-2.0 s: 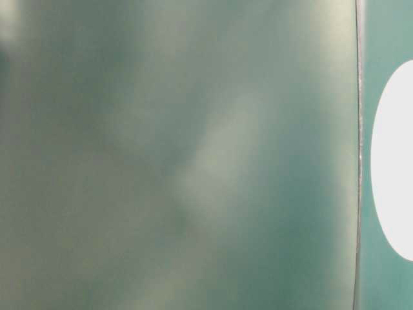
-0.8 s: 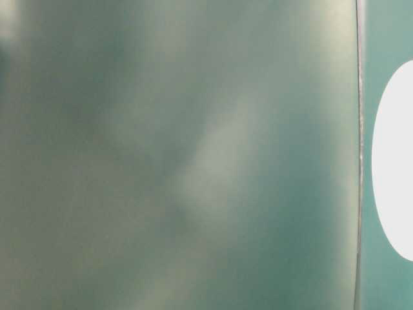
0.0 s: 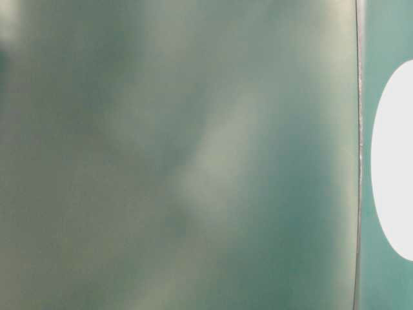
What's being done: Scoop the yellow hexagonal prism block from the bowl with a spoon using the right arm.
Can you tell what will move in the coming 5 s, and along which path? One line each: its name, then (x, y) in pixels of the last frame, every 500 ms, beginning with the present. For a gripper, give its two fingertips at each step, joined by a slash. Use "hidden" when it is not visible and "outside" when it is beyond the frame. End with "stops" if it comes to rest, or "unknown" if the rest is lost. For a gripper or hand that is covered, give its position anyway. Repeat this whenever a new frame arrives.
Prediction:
red plastic spoon: hidden hidden hidden hidden hidden hidden hidden hidden (312, 34) (330, 56) (355, 72)
robot's right gripper: outside outside outside outside outside outside outside outside outside (269, 15)/(260, 37) (313, 47)/(303, 68)

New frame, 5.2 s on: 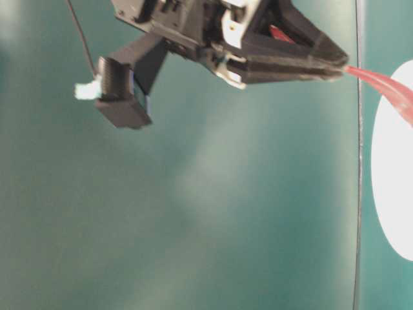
red plastic spoon: (368, 76) (373, 77) (373, 93) (373, 104) (365, 153) (333, 160) (312, 135) (311, 111) (310, 88) hidden hidden
robot's right gripper: (334, 63)/(322, 83) (367, 73)/(353, 90) (371, 92)/(356, 104) (377, 109)/(362, 119) (346, 159)/(333, 162) (286, 161)/(279, 164) (250, 111)/(249, 122) (257, 69)/(255, 85) (255, 65)/(256, 74) (264, 12)/(268, 28) outside

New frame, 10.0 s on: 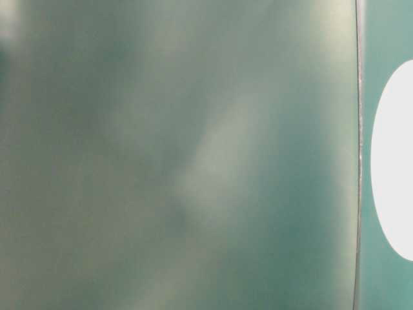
red plastic spoon: hidden hidden hidden hidden hidden (406, 34) (387, 43) (365, 54) (381, 52) (372, 68) (373, 64)
robot's right gripper: outside outside outside outside outside outside outside (309, 6)/(304, 22) (341, 35)/(334, 48) (363, 75)/(354, 84) (394, 85)/(380, 93)

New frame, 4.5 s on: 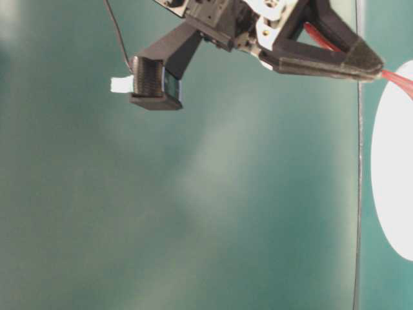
red plastic spoon: (372, 68) (373, 63) (373, 94) (373, 118) (372, 131) (374, 139) (376, 147) (361, 154) (325, 146) (283, 127) (256, 122)
yellow hexagonal block: hidden hidden hidden hidden hidden hidden (408, 214) (385, 213) (338, 197) (289, 173) (259, 168)
robot's right gripper: (364, 75)/(355, 84) (394, 86)/(380, 93) (395, 124)/(381, 127) (378, 144)/(365, 143) (373, 149)/(361, 147) (367, 155)/(355, 151) (360, 146)/(348, 143) (343, 149)/(332, 145) (303, 127)/(295, 124) (260, 94)/(257, 95) (225, 88)/(227, 89)

